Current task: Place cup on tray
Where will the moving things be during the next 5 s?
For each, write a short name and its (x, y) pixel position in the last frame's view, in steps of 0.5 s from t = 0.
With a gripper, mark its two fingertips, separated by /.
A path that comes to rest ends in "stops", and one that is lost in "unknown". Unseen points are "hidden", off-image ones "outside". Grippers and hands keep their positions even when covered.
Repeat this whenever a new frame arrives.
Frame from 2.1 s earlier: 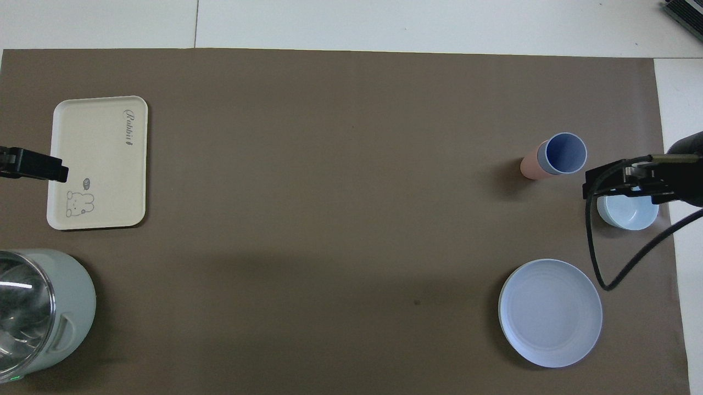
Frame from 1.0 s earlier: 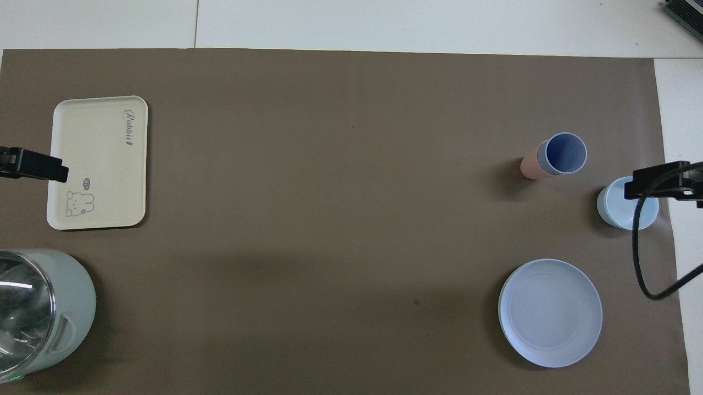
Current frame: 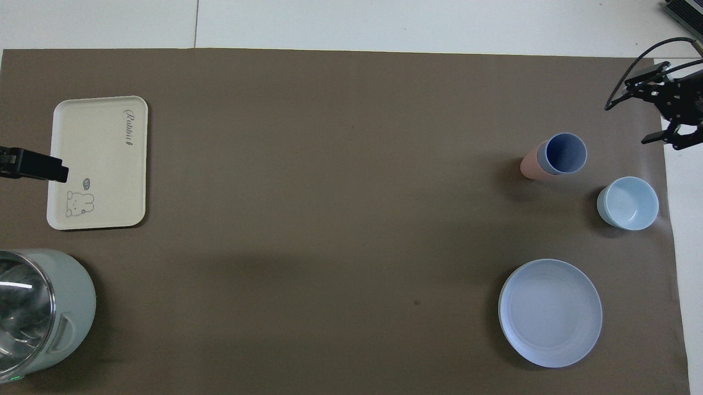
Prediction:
blue cup: (556, 157) (556, 157) (556, 157) (555, 157) (551, 159) (528, 164) (470, 168) (391, 165) (339, 167) (321, 166) (317, 167)
pink cup: (545, 161) (545, 161) (545, 161) (545, 161) (542, 162) (523, 166) (471, 170) (397, 166) (349, 169) (331, 169) (328, 170)
robot's left gripper: (59, 174)/outside (59, 174)/outside (59, 174)/outside (59, 174)/outside (66, 177)/(3, 171) (68, 179)/(5, 173) (100, 180)/(38, 178) (172, 167)/(111, 174) (218, 145)/(163, 163) (290, 155)/(241, 175) (307, 169)/(263, 186)
robot's right gripper: (645, 137)/(616, 101) (609, 150)/(591, 113) (576, 162)/(561, 126) (554, 177)/(543, 141) (544, 182)/(535, 146) (521, 183)/(514, 153) (463, 187)/(451, 155) (394, 186)/(386, 150) (347, 194)/(343, 156) (329, 193)/(328, 154) (327, 193)/(326, 154)

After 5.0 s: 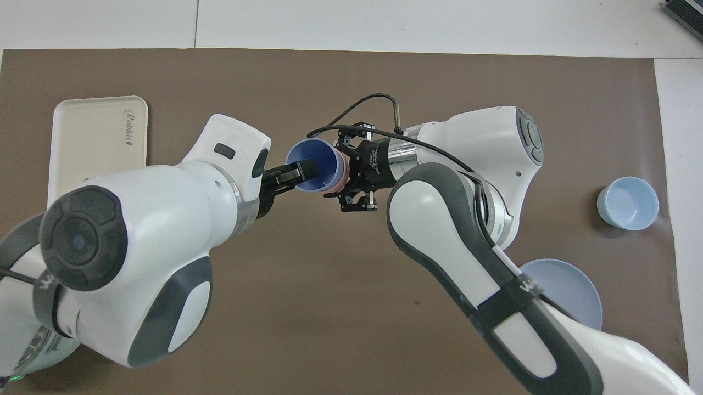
blue cup: (317, 167) (316, 166) (292, 155) (211, 139) (102, 137) (77, 148) (92, 161) stops
pink cup: (328, 170) (328, 170) (332, 166) (367, 155) (452, 142) (510, 154) (516, 160) (518, 161) (521, 162) stops
robot's left gripper: (306, 169)/(263, 186) (303, 176)/(294, 180) (284, 166)/(282, 167) (172, 142)/(169, 143) (47, 141)/(44, 142) (50, 150)/(48, 151) (68, 160)/(62, 161) (71, 146)/(32, 154) (73, 154)/(23, 145) (134, 184)/(85, 172) (144, 185)/(89, 177)
robot's right gripper: (327, 193)/(326, 154) (326, 193)/(325, 154) (328, 191)/(327, 152) (356, 174)/(357, 136) (442, 161)/(448, 128) (496, 174)/(501, 144) (502, 178)/(507, 149) (505, 178)/(509, 148) (507, 182)/(511, 150) (531, 183)/(537, 146) (581, 189)/(568, 152)

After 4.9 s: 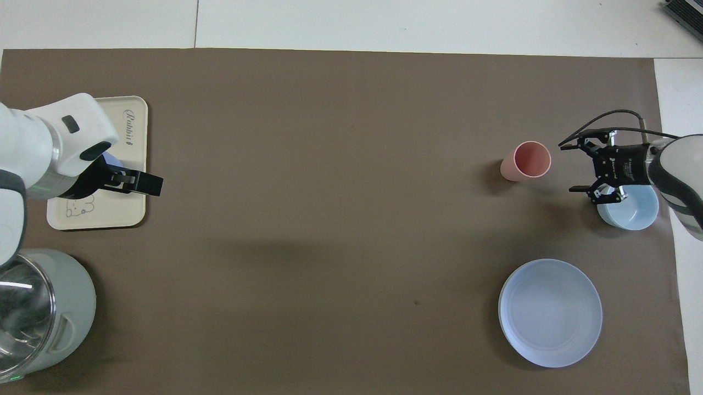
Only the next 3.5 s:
robot's left gripper: (153, 187)/(100, 179) (83, 185)/(17, 176) (85, 187)/(23, 178) (84, 182)/(24, 173) (82, 180)/(21, 177) (84, 181)/(23, 177) (88, 183)/(27, 179) (89, 184)/(29, 180)
robot's right gripper: (572, 187)/(563, 149) (594, 203)/(558, 177) (586, 195)/(541, 175) (653, 176)/(594, 166) (665, 186)/(604, 177) (665, 204)/(603, 195) stops

